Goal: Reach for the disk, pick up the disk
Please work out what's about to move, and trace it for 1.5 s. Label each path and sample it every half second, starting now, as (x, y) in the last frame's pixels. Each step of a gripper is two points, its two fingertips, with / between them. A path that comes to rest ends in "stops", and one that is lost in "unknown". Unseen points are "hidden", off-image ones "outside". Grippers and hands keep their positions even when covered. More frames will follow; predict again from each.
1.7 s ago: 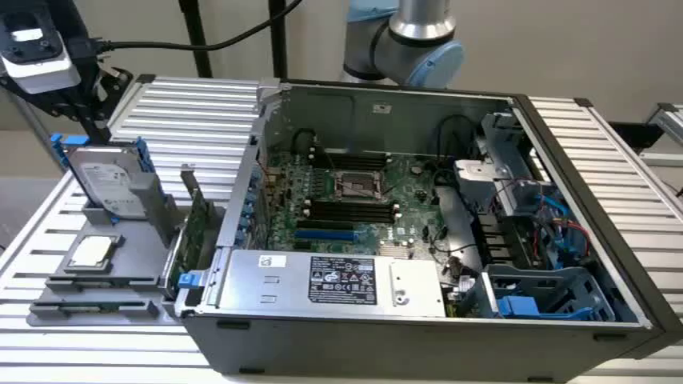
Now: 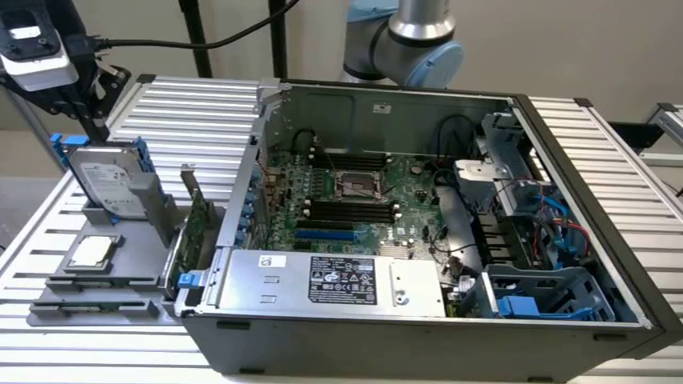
black robot gripper: (104, 145)/(97, 141) (98, 140)/(91, 136) (88, 135)/(81, 133) (76, 130)/(67, 131)

